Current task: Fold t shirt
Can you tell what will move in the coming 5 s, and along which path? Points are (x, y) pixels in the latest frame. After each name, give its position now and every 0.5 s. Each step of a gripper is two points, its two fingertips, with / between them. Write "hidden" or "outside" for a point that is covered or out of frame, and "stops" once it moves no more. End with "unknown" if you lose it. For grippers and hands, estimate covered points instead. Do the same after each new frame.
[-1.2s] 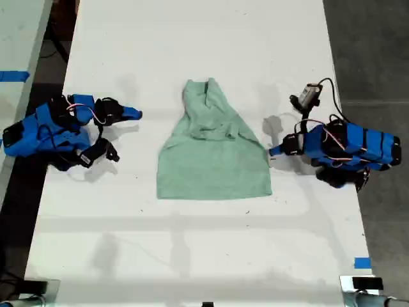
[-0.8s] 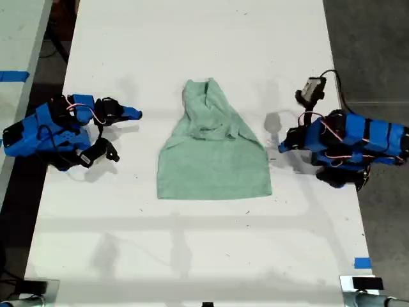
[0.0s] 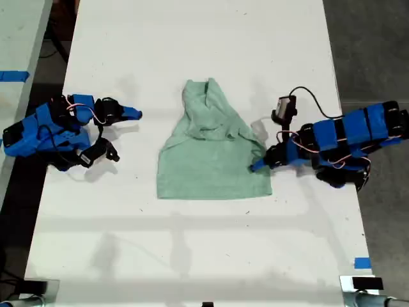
robot's right gripper: (271, 166)/(258, 166) (271, 161)/(270, 161) (250, 145)/(250, 145) (214, 156)/(204, 161) (250, 138)/(247, 139) (268, 157)/(267, 157) (272, 154)/(271, 154) stops

